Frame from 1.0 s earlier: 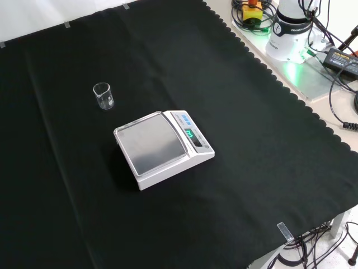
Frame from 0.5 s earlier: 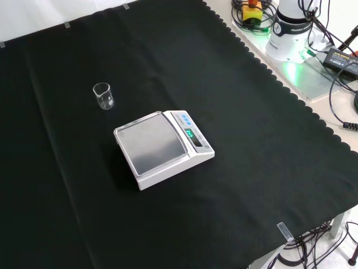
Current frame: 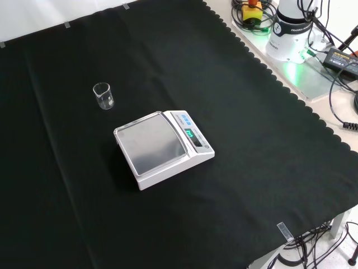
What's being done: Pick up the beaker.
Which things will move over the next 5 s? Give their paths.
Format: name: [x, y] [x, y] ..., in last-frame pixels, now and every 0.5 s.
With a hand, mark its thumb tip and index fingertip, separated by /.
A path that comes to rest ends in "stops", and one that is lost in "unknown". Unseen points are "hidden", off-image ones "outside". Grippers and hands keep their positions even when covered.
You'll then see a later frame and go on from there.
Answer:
white and black robot hand: outside outside [151, 21]/[100, 13] [129, 28]/[80, 19] [100, 52]/[55, 45] [93, 72]/[51, 67] [107, 82]/[68, 80] [114, 90]/[76, 88] [116, 95]/[79, 93] [118, 96]/[80, 95] [120, 96]/[88, 96]

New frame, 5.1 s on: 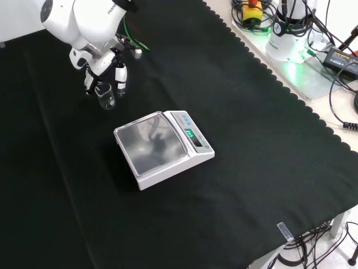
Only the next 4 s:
small clear glass beaker: [105, 96] [107, 96] [108, 96] [107, 96] [108, 96] [109, 97] [110, 93] [111, 86] [112, 80]
white and black robot hand: [120, 96]/[90, 96] [121, 98]/[94, 97] [118, 98]/[94, 96] [115, 98]/[93, 95] [115, 100]/[94, 98] [117, 103]/[97, 102] [119, 100]/[98, 99] [120, 93]/[98, 92] [121, 87]/[97, 86]

